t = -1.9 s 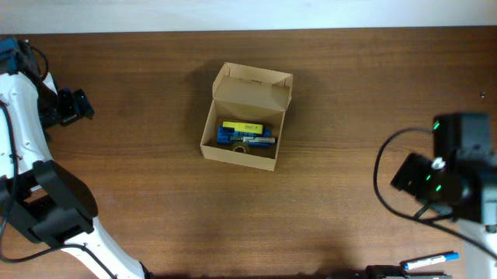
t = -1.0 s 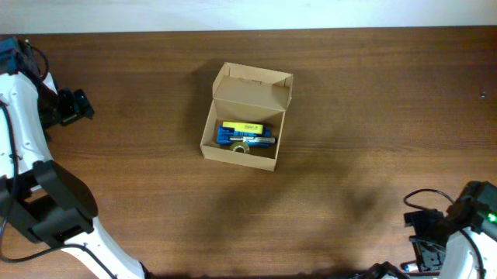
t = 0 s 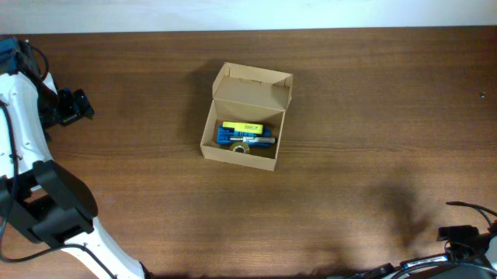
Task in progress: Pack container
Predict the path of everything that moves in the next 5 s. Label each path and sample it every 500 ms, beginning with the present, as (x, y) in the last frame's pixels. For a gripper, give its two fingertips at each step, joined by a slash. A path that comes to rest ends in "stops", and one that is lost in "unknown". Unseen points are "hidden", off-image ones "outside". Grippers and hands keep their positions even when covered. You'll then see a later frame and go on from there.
blue and white marker: (429, 260) (429, 260) (429, 259) (425, 249) (417, 237) (413, 237) (407, 223) (391, 183) (330, 119) (295, 103) (278, 118)
robot's right gripper: (441, 243)/(448, 272) (437, 241)/(444, 269) (441, 242)/(445, 261) (438, 221)/(445, 237) (429, 213)/(438, 229) (420, 218)/(428, 232) (424, 221)/(425, 221) (410, 152)/(411, 152) (342, 59)/(342, 59) (252, 108)/(253, 107) (230, 130)/(230, 130)

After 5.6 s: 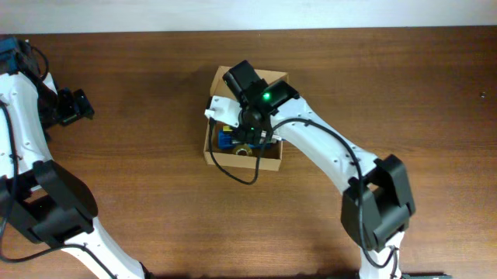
blue and white marker: (257, 136) (256, 140) (252, 146) stops
robot's left gripper: (55, 140)/(92, 120) (55, 140)/(92, 120) (55, 140)/(92, 120) (55, 140)/(92, 120) (55, 140)/(92, 120) (55, 140)/(92, 120) (55, 139)/(92, 119) (97, 76)/(100, 73) (172, 83)/(172, 83) (197, 92)/(197, 92) (204, 93)/(204, 93)
robot's right gripper: (239, 128)/(239, 128) (236, 137)/(236, 137) (227, 145)/(227, 144) (234, 139)/(234, 139) (229, 150)/(240, 128) (235, 96)/(258, 80) (278, 74)/(308, 69) (331, 66)/(350, 71) (312, 92)/(312, 92) (292, 102)/(292, 102) (276, 96)/(276, 96)

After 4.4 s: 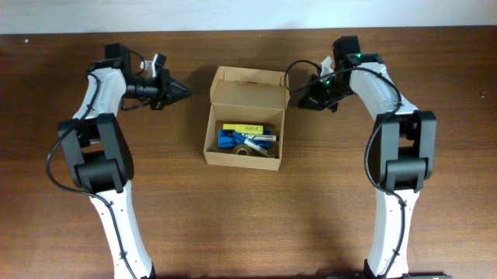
cardboard box with hinged lid: (246, 119) (244, 119) (243, 118) (243, 113) (241, 111) (237, 110) (236, 110) (237, 114) (240, 124) stops
robot's left gripper: (193, 92)/(193, 92) (204, 94)/(204, 94) (204, 93)/(204, 93) (209, 73)/(209, 73) (210, 54)/(210, 54) (224, 54)/(224, 54) (212, 51)/(212, 51) (207, 53)/(207, 53) (208, 62)/(208, 62) (188, 91)/(188, 91) (199, 103)/(199, 103)
robot's right gripper: (297, 104)/(297, 104) (277, 98)/(277, 98) (275, 95)/(275, 95) (273, 92)/(273, 92) (270, 84)/(270, 84) (271, 74)/(271, 74) (272, 74)/(272, 74) (272, 72)/(272, 72) (283, 77)/(283, 77) (292, 81)/(292, 81) (295, 84)/(295, 84)

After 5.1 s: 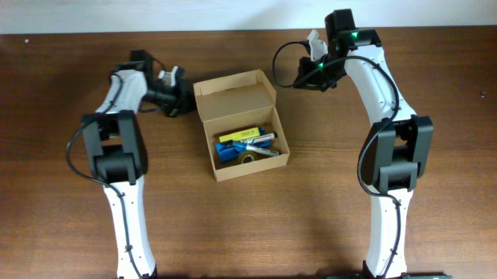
cardboard box with hinged lid: (241, 126) (244, 121) (243, 115) (241, 114) (241, 123) (243, 137) (244, 142) stops
robot's left gripper: (207, 104)/(207, 104) (214, 87)/(214, 87) (211, 70)/(211, 70) (210, 68)/(210, 68) (217, 72)/(217, 72) (225, 77)/(225, 77) (193, 53)/(193, 53) (200, 111)/(200, 111) (219, 159)/(219, 159) (220, 160)/(220, 160) (177, 65)/(180, 66)
robot's right gripper: (295, 86)/(295, 86) (288, 92)/(288, 92) (278, 85)/(278, 85) (269, 76)/(269, 76) (270, 75)/(270, 75) (259, 88)/(259, 88) (296, 77)/(296, 77) (285, 130)/(285, 130) (281, 153)/(281, 153) (280, 158)/(280, 158) (304, 61)/(304, 61)

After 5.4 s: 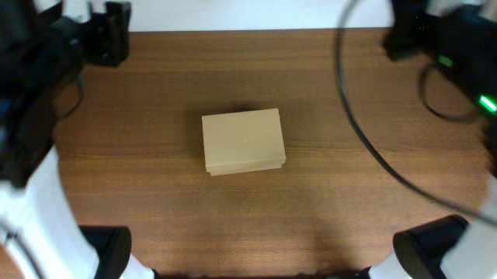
robot's left gripper: (82, 4)/(127, 10) (41, 33)/(118, 41) (54, 58)/(126, 65) (54, 58)/(126, 65) (54, 58)/(126, 65) (54, 58)/(126, 65) (54, 58)/(126, 65) (54, 58)/(126, 65) (54, 58)/(126, 66) (54, 58)/(126, 66) (73, 122)/(138, 128)
robot's right gripper: outside (467, 32)/outside (443, 48)/outside (417, 84)/(495, 61) (457, 50)/outside (449, 130)/outside (373, 161)/(422, 159) (349, 175)/(389, 174) (341, 185)/(379, 183) stops

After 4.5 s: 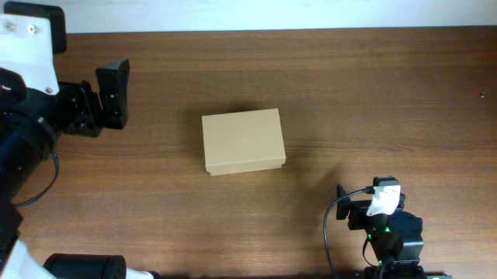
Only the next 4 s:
robot's left gripper: (54, 58)/(126, 66) (73, 122)/(138, 128) (126, 158)/(172, 162) (140, 177)/(180, 181) (132, 179)/(174, 181) stops

